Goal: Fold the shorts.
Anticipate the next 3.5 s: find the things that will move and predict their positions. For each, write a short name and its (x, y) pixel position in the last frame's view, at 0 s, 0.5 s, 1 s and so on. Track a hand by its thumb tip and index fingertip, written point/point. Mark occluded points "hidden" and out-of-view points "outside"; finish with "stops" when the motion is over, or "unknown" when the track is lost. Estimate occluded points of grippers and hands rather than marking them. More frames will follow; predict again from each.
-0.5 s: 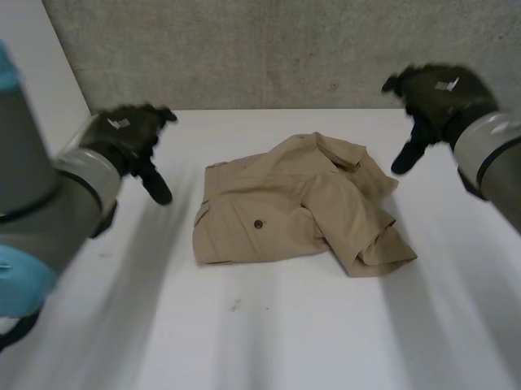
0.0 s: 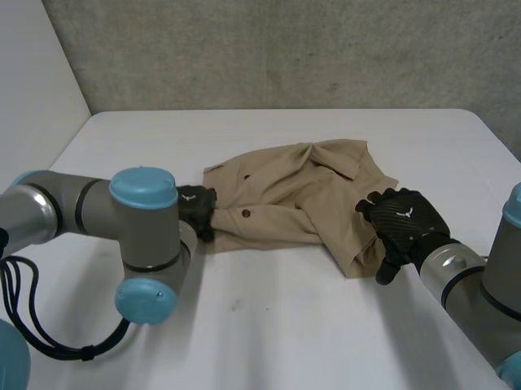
khaki shorts: (303, 204) (267, 226) (230, 249) (230, 249) (230, 244) (234, 233) (227, 209) (239, 136)
left black robot hand: (209, 238)/(214, 196) (208, 234)/(218, 172) (207, 229)/(222, 148) (134, 385)/(153, 297) (142, 330)/(153, 280) (131, 282)/(140, 243) (122, 207)/(126, 184) (114, 107)/(117, 86)
right black robot hand: (382, 280)/(358, 208) (386, 274)/(360, 201) (390, 267)/(362, 195) (322, 259)/(288, 231) (354, 283)/(313, 234) (289, 252)/(252, 210) (274, 214)/(253, 191) (339, 71)/(325, 44)

